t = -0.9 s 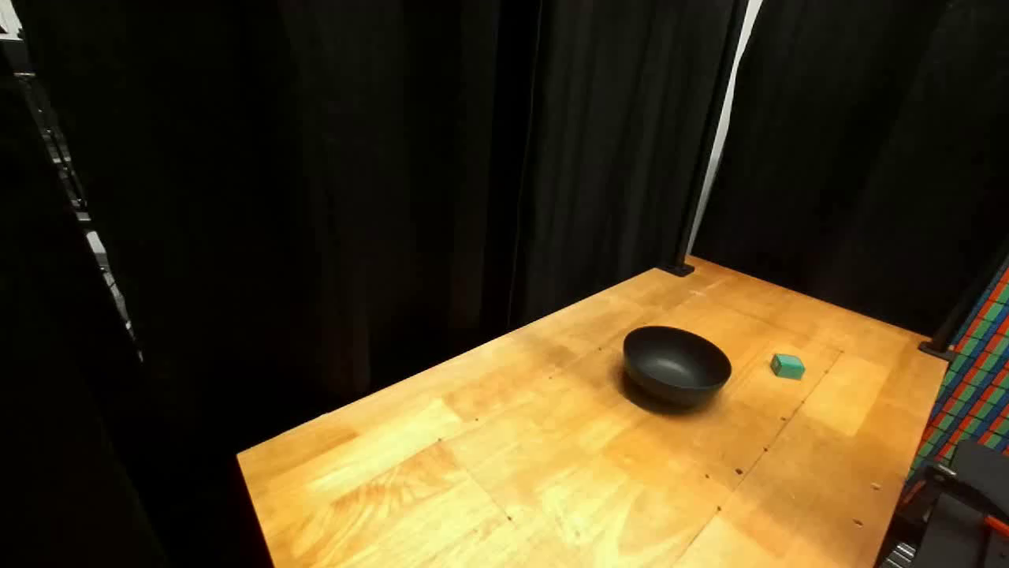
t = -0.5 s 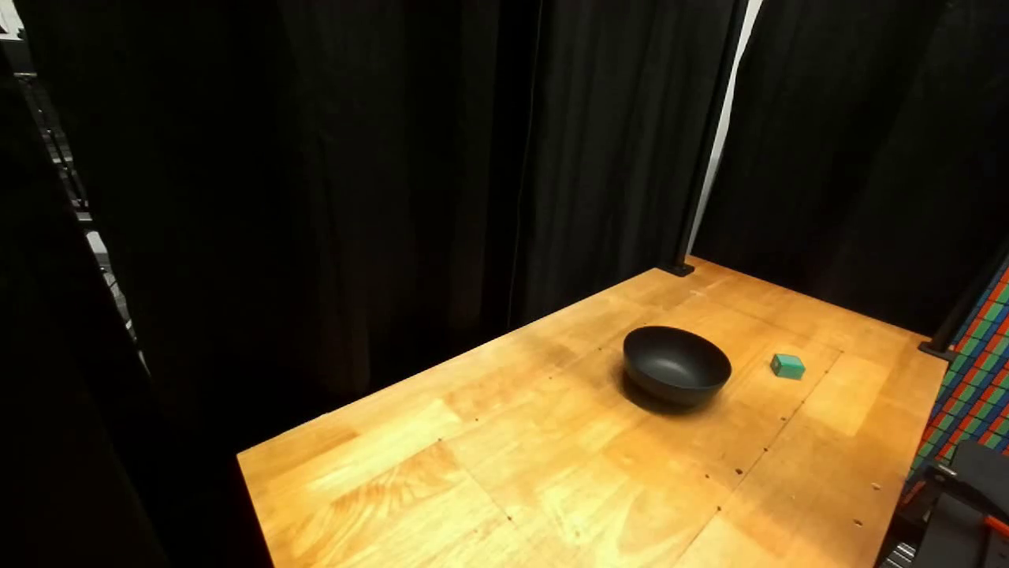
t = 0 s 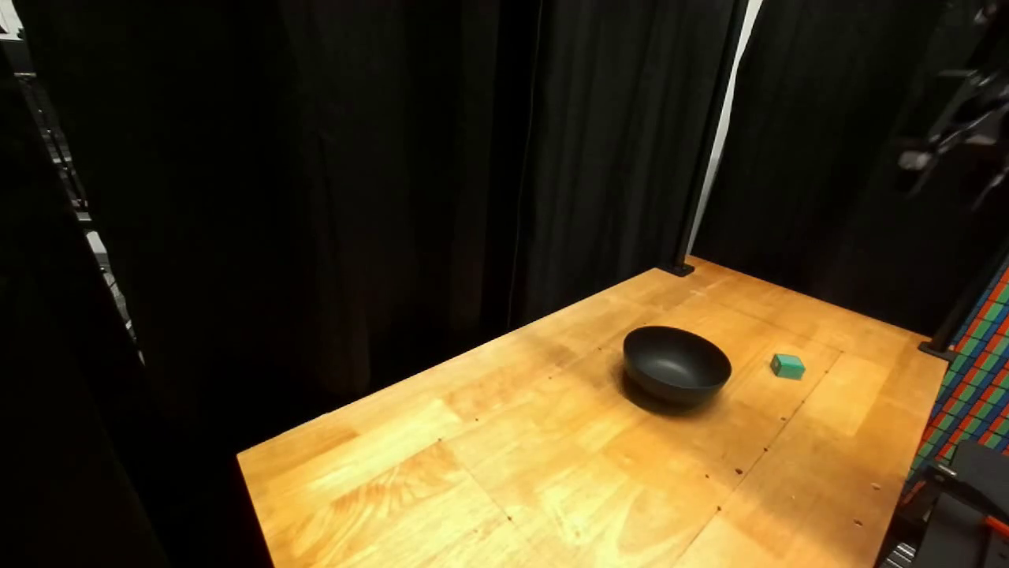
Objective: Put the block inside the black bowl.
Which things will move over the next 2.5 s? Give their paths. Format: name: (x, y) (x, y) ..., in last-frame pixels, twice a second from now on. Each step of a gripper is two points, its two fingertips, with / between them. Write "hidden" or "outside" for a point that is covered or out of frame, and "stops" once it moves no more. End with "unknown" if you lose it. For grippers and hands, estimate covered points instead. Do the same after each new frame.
green block: (787, 366) (787, 366) (787, 366) (787, 366) (781, 364) (760, 327)
robot gripper: (908, 196)/(973, 210) (811, 295)/(881, 305) (774, 331)/(836, 338) (759, 352)/(812, 360) (757, 360)/(795, 368) (741, 324)/(774, 331)

